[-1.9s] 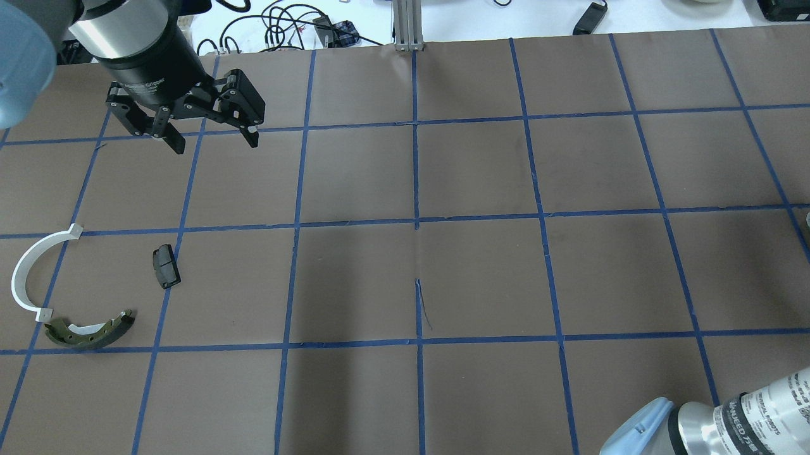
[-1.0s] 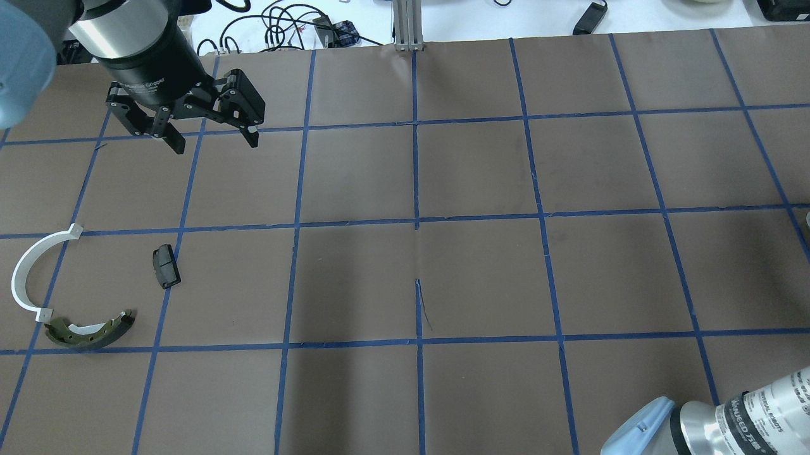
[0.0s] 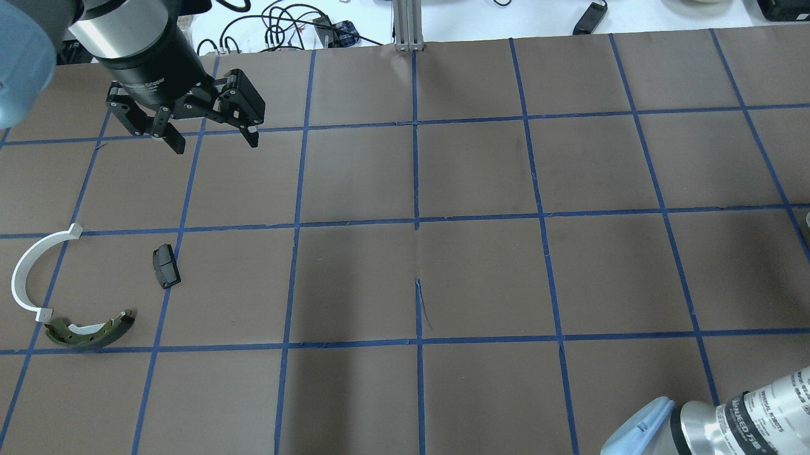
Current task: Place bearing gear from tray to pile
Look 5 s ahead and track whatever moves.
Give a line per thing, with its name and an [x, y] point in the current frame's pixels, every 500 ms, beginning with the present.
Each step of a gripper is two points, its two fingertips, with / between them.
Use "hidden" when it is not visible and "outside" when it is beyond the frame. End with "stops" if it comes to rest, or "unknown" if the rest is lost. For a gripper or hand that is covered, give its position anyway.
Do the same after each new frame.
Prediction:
small black bearing gear: hidden hidden hidden [733, 215] [595, 222] [433, 225] [403, 224] stops
robot's left gripper: [188, 149]/[255, 143] [188, 149]/[255, 143] [188, 149]/[255, 143] [188, 149]/[255, 143] [188, 149]/[255, 143] [188, 149]/[255, 143] [189, 150]/[255, 145] [212, 147]/[276, 140] [310, 161]/[363, 155] [366, 193]/[412, 193] [379, 208]/[422, 209]
robot's right gripper: outside outside outside [717, 216]/[734, 217] [546, 219]/[561, 222] [420, 219]/[432, 224] [396, 212]/[423, 224] [459, 178]/[508, 192] [608, 166]/[665, 168] [776, 181]/outside outside

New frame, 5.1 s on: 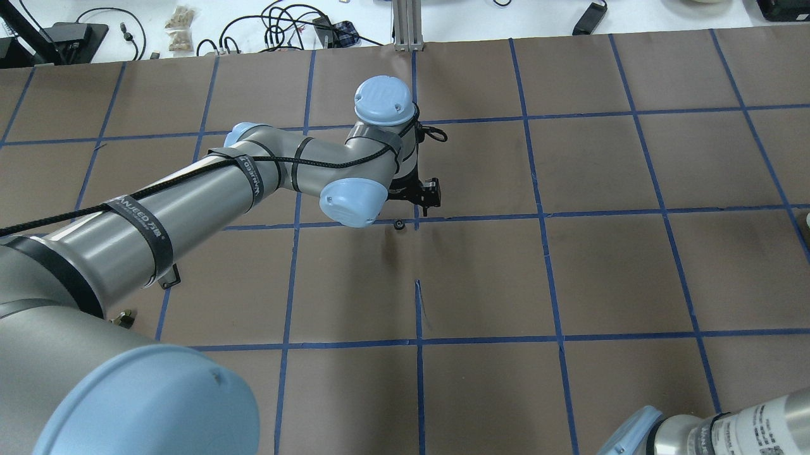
small black bearing gear: [400, 225] [400, 225] [376, 215] [349, 205] [314, 199] [242, 215] [170, 232] [131, 242] stops
small black bearing gear: hidden hidden hidden hidden hidden hidden hidden [488, 214] [402, 234] [395, 231] [395, 231]
robot's left gripper: [379, 209]/[422, 211] [381, 218]/[422, 220] [388, 223]/[421, 224] [388, 218]/[399, 218] [302, 194]/[314, 193] [174, 209]/[185, 208] [127, 236]/[138, 235] [116, 239]/[136, 239] [96, 204]/[136, 204] [149, 185]/[189, 187] [227, 181]/[267, 182]
robot's right gripper: outside outside outside outside outside [766, 197]/[775, 197] [617, 200]/[626, 202] [466, 210]/[474, 212] [404, 224]/[413, 229] [394, 189]/[428, 202] [457, 129]/[509, 138]

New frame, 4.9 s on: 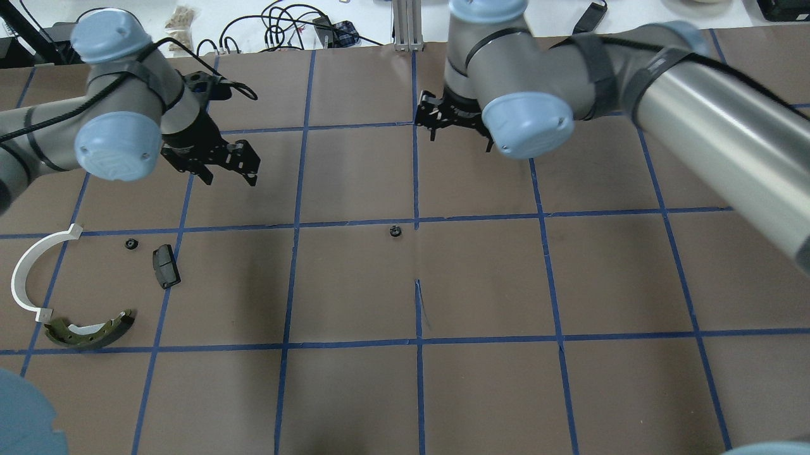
small black bearing gear: [395, 231] [395, 231] [395, 231] [384, 227] [370, 221] [357, 216] [261, 200] [159, 220] [99, 244] [89, 252] [101, 244]
robot's left gripper: [212, 180]/[252, 181] [295, 194]/[336, 193] [357, 216]/[397, 213] [374, 228]/[409, 222] [385, 232]/[402, 229] [365, 221]/[377, 218] [255, 201]/[268, 200] [131, 222]/[143, 223] [74, 252]/[85, 253] [89, 254]/[99, 255] [101, 238]/[112, 238]
robot's right gripper: [439, 136]/[489, 147] [552, 108]/[619, 111] [577, 137]/[648, 137] [568, 144]/[637, 144] [571, 115]/[642, 115] [571, 104]/[644, 105] stops

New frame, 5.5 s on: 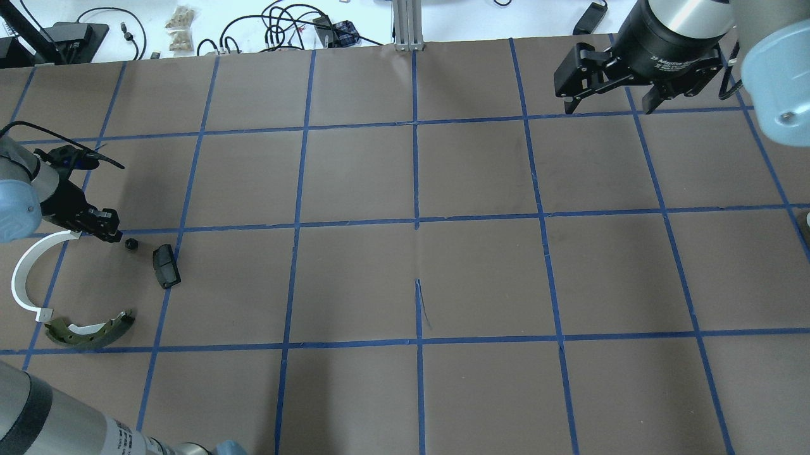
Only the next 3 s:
robot's left gripper: [107, 236]/[117, 236] [101, 230]/[126, 231] [134, 193]/[169, 195] [171, 159]/[219, 160] [180, 150]/[245, 151] [175, 148]/[244, 147] [177, 141]/[246, 136]

